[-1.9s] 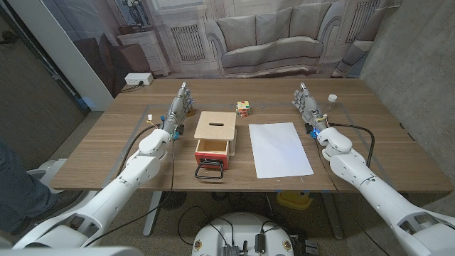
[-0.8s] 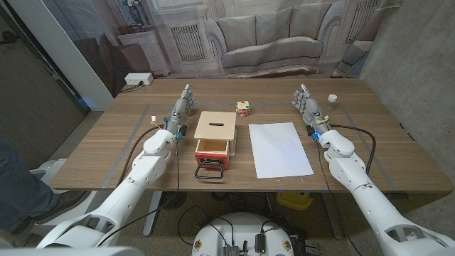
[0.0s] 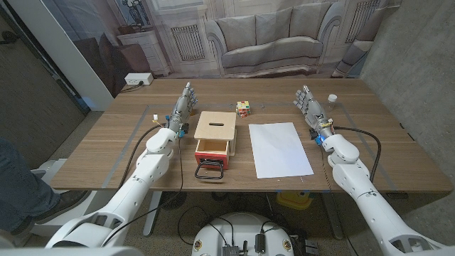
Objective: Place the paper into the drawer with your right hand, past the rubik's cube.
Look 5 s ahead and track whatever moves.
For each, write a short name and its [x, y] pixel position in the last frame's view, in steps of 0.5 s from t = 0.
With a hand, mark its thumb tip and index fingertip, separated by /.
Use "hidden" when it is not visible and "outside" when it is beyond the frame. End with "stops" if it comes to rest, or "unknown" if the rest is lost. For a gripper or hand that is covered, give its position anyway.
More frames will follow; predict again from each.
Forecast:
right robot hand: [305, 86]/[299, 90] [304, 88]/[298, 92] [303, 90]/[297, 92] [301, 92]/[296, 93] [300, 94]/[296, 93] [299, 95]/[296, 94] [298, 96]/[297, 94] [298, 99]/[297, 95] [296, 104]/[296, 96] [291, 106]/[294, 97] [287, 108]/[292, 97]

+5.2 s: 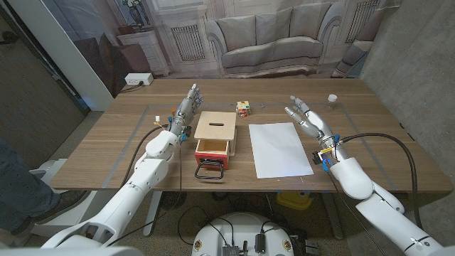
left robot hand: [195, 85]/[198, 89] [195, 84]/[198, 88] [193, 86]/[198, 89] [190, 87]/[195, 90] [188, 87]/[193, 90] [186, 87]/[191, 90] [184, 87]/[191, 90] stops
right robot hand: [286, 109]/[291, 97] [282, 109]/[289, 97] [277, 112]/[286, 99] [274, 116]/[284, 101] [271, 120]/[283, 104] [268, 123]/[281, 105] [265, 126]/[279, 106] [263, 128]/[277, 108] [261, 130]/[275, 110] [261, 133]/[274, 114] [260, 136]/[274, 117]

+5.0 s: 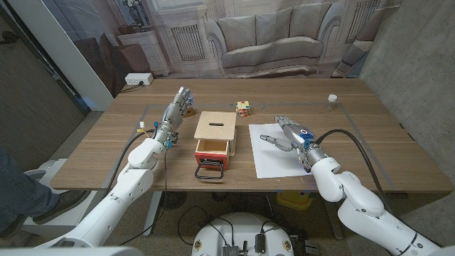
right robot hand: [260, 137]/[274, 117] [260, 139]/[273, 120] [259, 141]/[272, 123] [260, 144]/[272, 125] [261, 146]/[272, 127] [263, 148]/[274, 128] [264, 151]/[275, 128] [264, 152]/[276, 129] stops

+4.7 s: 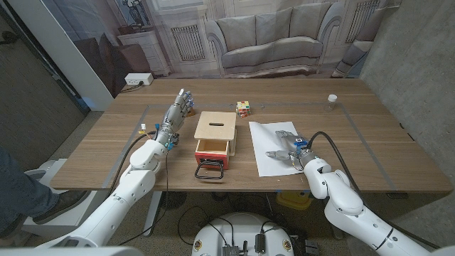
white sheet of paper: [278, 148] [277, 146] [277, 145] [277, 145] [278, 144] [277, 141] [276, 139] [275, 135] [271, 130] [266, 126] [262, 122]
right robot hand: [266, 153]/[275, 132] [268, 152]/[274, 132] [269, 151]/[272, 133] [271, 150]/[272, 134] [271, 148]/[272, 131] [270, 144]/[272, 127] [270, 141]/[272, 124] [268, 138]/[270, 120] [265, 134]/[266, 116] [261, 129]/[261, 111] [257, 125]/[256, 106]

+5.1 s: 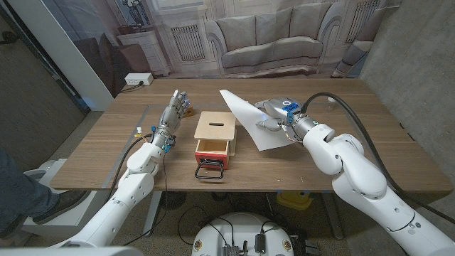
white sheet of paper: [261, 121] [255, 120] [248, 118] [243, 118] [238, 118] [234, 119] [229, 121] [224, 125] [221, 128] [218, 129] [218, 130]
right robot hand: [256, 124]/[255, 105] [251, 122]/[249, 103] [245, 121]/[243, 102] [240, 121]/[237, 102] [236, 120]/[231, 102] [232, 120]/[226, 102] [228, 121]/[221, 104] [225, 125]/[216, 109] [221, 128]/[213, 113] [218, 131]/[209, 116] [218, 134]/[210, 119]

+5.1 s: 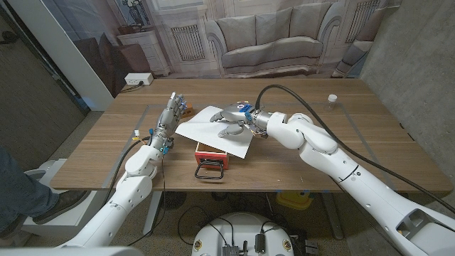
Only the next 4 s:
right robot hand: [218, 135]/[210, 120] [219, 136]/[213, 121] [218, 140]/[214, 122] [215, 141]/[212, 121] [212, 142]/[211, 120] [211, 139]/[209, 116] [210, 135]/[208, 111] [208, 129]/[207, 105] [208, 123]/[206, 96]

